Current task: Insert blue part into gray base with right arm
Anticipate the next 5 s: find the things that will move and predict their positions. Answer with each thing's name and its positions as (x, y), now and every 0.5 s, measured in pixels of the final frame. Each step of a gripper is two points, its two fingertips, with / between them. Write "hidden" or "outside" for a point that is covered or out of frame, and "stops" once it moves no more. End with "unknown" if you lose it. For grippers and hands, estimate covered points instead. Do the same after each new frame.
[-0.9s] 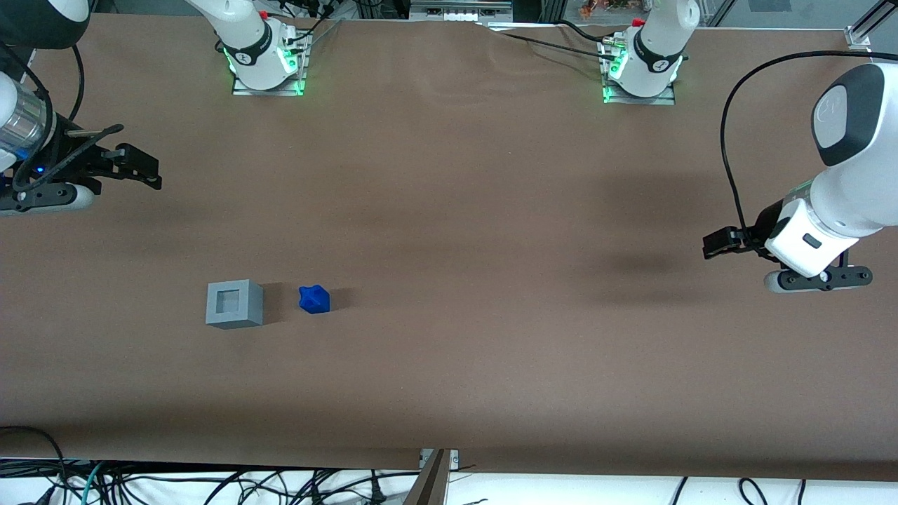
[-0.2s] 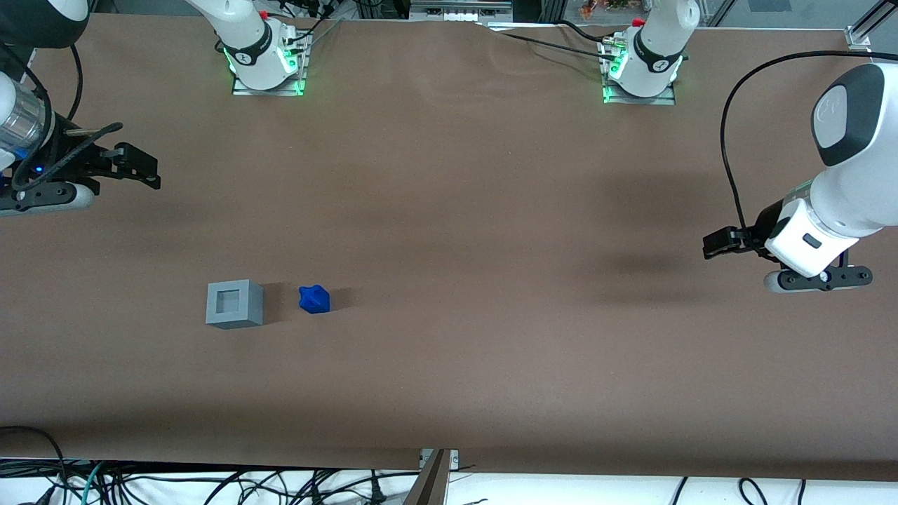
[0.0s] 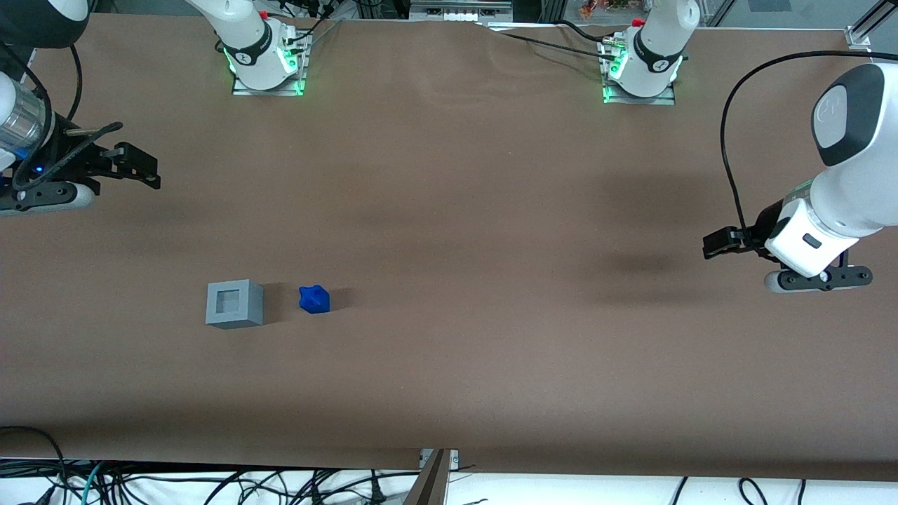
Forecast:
blue part: (314, 299) (314, 299) (314, 299) (314, 299) (314, 299) (314, 299) (314, 299) (314, 299) (301, 297) (285, 295) (215, 296)
gripper: (101, 191)/(156, 185) (101, 191)/(156, 185) (101, 191)/(156, 185) (112, 193)/(166, 186) (155, 220)/(205, 212) (248, 266)/(292, 260) (278, 296)/(318, 291) (290, 304)/(328, 299) (305, 304)/(326, 302) (269, 299)/(291, 296) (191, 301)/(214, 298)

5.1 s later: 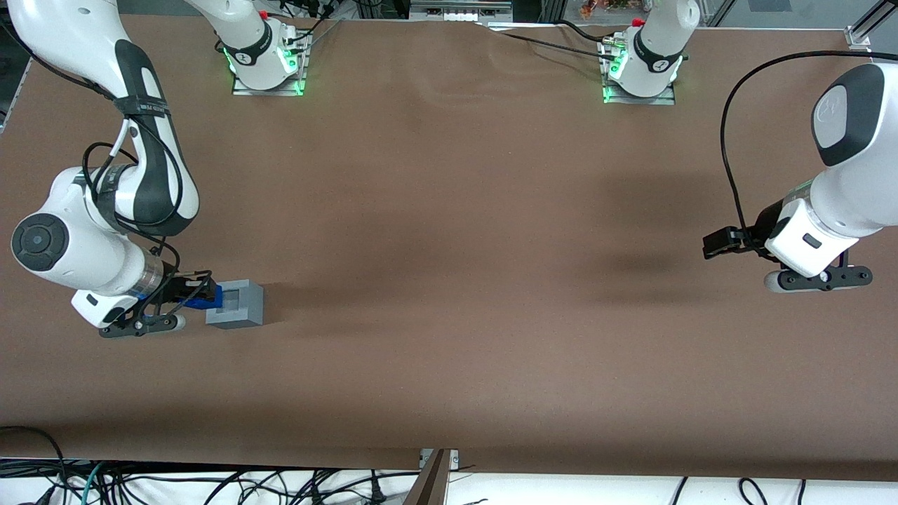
blue part: (205, 296) (213, 297) (217, 298) (219, 300) (220, 300) (220, 302) (220, 300) (223, 293) stops
gripper: (189, 301)/(212, 298) (197, 301)/(219, 298) (203, 304)/(225, 301) (205, 305)/(227, 302) (206, 307)/(228, 304) (206, 309)/(228, 306) (207, 307)/(228, 305) (212, 299)/(233, 296) (212, 299)/(234, 296) (196, 302)/(236, 296) (155, 266)/(202, 258)

